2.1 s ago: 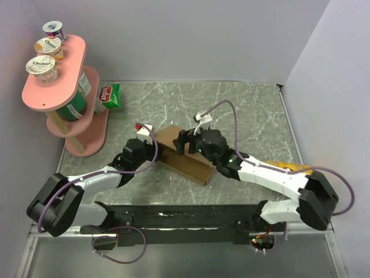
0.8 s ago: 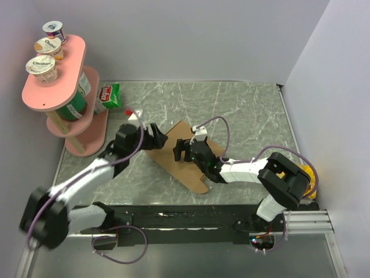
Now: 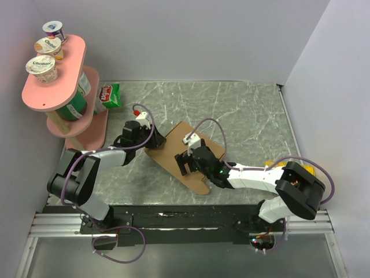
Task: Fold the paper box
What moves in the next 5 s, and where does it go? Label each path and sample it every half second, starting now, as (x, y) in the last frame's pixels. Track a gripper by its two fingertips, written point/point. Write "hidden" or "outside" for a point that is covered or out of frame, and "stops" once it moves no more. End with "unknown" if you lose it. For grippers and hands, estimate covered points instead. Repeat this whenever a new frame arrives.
brown cardboard box: (185, 156) (186, 156) (185, 153) (187, 153) (188, 152) (187, 152) (188, 152) (188, 152) (188, 152) (194, 141) (207, 130)
robot's left gripper: (161, 139)/(166, 139) (160, 137)/(166, 137) (147, 129)/(161, 128) (141, 133)/(157, 132) (136, 127)/(152, 127) (145, 133)/(159, 132) (143, 148)/(157, 145) (142, 148)/(156, 146) (143, 147)/(156, 146) (144, 143)/(158, 142) (157, 126)/(168, 126)
robot's right gripper: (178, 162)/(194, 152) (175, 167)/(188, 152) (172, 163)/(185, 150) (178, 159)/(187, 151) (184, 154)/(192, 147) (201, 146)/(217, 138) (204, 130)/(215, 126) (203, 133)/(208, 131) (203, 133)/(205, 134) (208, 130)/(210, 130) (212, 135)/(214, 136)

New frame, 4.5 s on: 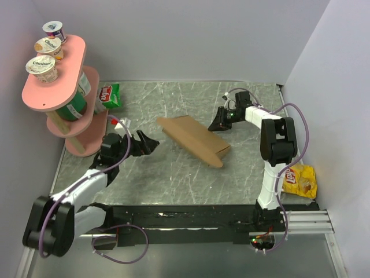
brown cardboard box: (195, 140) (208, 129) (202, 128) (192, 135) (188, 140) (188, 140) (188, 140) (188, 139) stops
robot's left gripper: (145, 143)/(158, 142) (159, 125)/(169, 125) (183, 132)/(191, 134) (185, 157)/(192, 159) (175, 146)/(187, 151) (140, 121)/(155, 122) (137, 101)/(153, 105) (139, 109)/(154, 115) (141, 113)/(155, 120) (143, 104)/(155, 112) (150, 107)/(157, 114)
robot's right gripper: (209, 130)/(211, 130) (211, 135)/(214, 136) (196, 134)/(202, 136) (181, 133)/(188, 133) (200, 112)/(212, 112) (219, 123)/(232, 119) (220, 143)/(236, 137) (216, 144)/(227, 139) (217, 141)/(223, 138) (215, 137)/(220, 135) (215, 137)/(220, 134)

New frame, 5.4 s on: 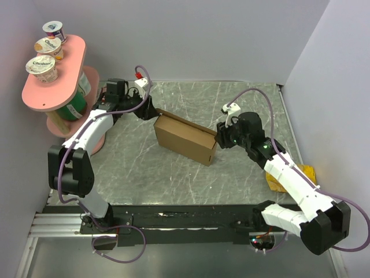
brown cardboard box: (186, 137) (188, 136) (190, 135) (192, 134) (193, 132) (193, 129) (194, 130) (195, 130) (196, 131) stops
robot's left gripper: (155, 110)/(159, 114) (159, 112)/(161, 113) (164, 112)/(165, 112) (164, 114)/(164, 114) (165, 115)/(165, 115) (163, 115)/(163, 115) (165, 116)/(165, 116) (165, 116)/(165, 116) (166, 117)/(166, 117) (158, 116)/(169, 120) (164, 122)/(170, 125)
robot's right gripper: (215, 138)/(221, 134) (220, 138)/(222, 137) (223, 136)/(223, 136) (224, 131)/(224, 131) (226, 126)/(226, 126) (225, 118)/(225, 118) (226, 120)/(226, 120) (227, 123)/(227, 123) (228, 126)/(228, 126) stops

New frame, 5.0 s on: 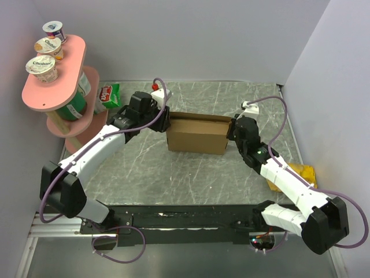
robot's left gripper: (164, 122)/(170, 125) (161, 117)/(166, 119) (165, 118)/(165, 118) (163, 116)/(167, 118) (166, 118)/(166, 118) (167, 113)/(167, 113) (166, 114)/(166, 114) stops
robot's right gripper: (230, 125)/(230, 125) (230, 126)/(230, 126) (230, 125)/(230, 125) (230, 125)/(230, 125) (229, 125)/(229, 125) (229, 124)/(229, 124) (226, 125)/(230, 125) (222, 129)/(241, 130) (212, 130)/(229, 125) (189, 120)/(203, 106) (191, 123)/(201, 109)

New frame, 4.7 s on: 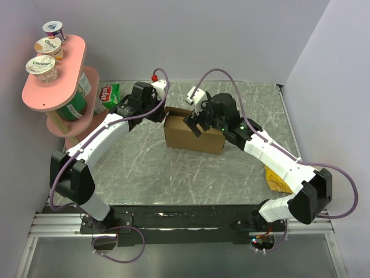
brown cardboard box: (195, 130) (196, 130) (196, 131) (197, 130) (198, 130) (199, 132) (199, 132) (200, 132) (202, 129) (204, 127) (204, 126)
robot's left gripper: (165, 115)/(165, 115) (165, 116)/(165, 116) (165, 117)/(165, 117) (167, 116)/(167, 116) (169, 116)/(169, 116) (168, 118)/(168, 118) (168, 118)/(168, 118) (168, 118)/(168, 118) (167, 118)/(167, 118) (171, 117)/(171, 117) (174, 114)/(174, 114)
robot's right gripper: (188, 124)/(200, 108) (194, 122)/(202, 110) (197, 120)/(202, 113) (198, 120)/(202, 114) (199, 119)/(203, 113) (197, 125)/(211, 110) (186, 137)/(196, 121) (184, 143)/(192, 126) (186, 140)/(194, 123) (187, 138)/(195, 123) (187, 137)/(196, 122)

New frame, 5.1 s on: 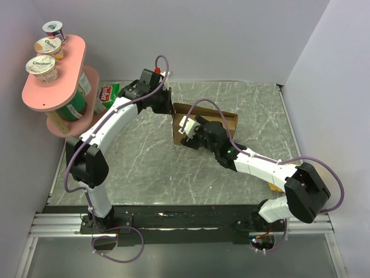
robot's right gripper: (188, 136)/(196, 122) (187, 135)/(196, 121) (187, 134)/(196, 120) (187, 134)/(196, 120) (188, 133)/(196, 120) (187, 134)/(196, 120) (187, 133)/(195, 120) (187, 138)/(199, 122) (206, 116)/(226, 106) (207, 98)/(228, 96) (206, 107)/(227, 107)

